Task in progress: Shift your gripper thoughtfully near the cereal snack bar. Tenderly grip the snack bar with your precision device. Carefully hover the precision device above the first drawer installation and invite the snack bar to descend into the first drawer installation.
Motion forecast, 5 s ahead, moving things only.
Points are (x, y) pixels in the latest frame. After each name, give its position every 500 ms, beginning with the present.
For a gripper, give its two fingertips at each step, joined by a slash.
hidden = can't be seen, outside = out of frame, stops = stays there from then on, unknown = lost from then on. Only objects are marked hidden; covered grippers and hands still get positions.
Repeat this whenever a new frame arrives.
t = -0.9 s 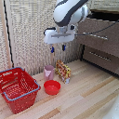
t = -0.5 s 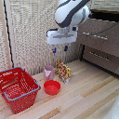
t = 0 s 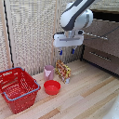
yellow cereal snack bar box: (63, 72) (63, 72) (63, 72) (63, 71) (63, 69) (65, 59) (66, 46) (71, 32) (79, 20) (87, 8) (93, 2)
gripper: (72, 53)/(62, 54) (70, 60)/(60, 61) (70, 69)/(61, 70) (69, 71)/(62, 72) (65, 69)/(62, 70) (66, 59)/(64, 59) (68, 45)/(66, 45) (70, 30)/(67, 30) (77, 13)/(74, 13) outside outside

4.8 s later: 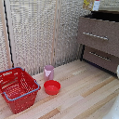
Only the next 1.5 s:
yellow cereal snack bar box: (92, 0) (96, 4) (99, 8) (103, 12)
gripper: outside outside outside (111, 2)/(107, 2)

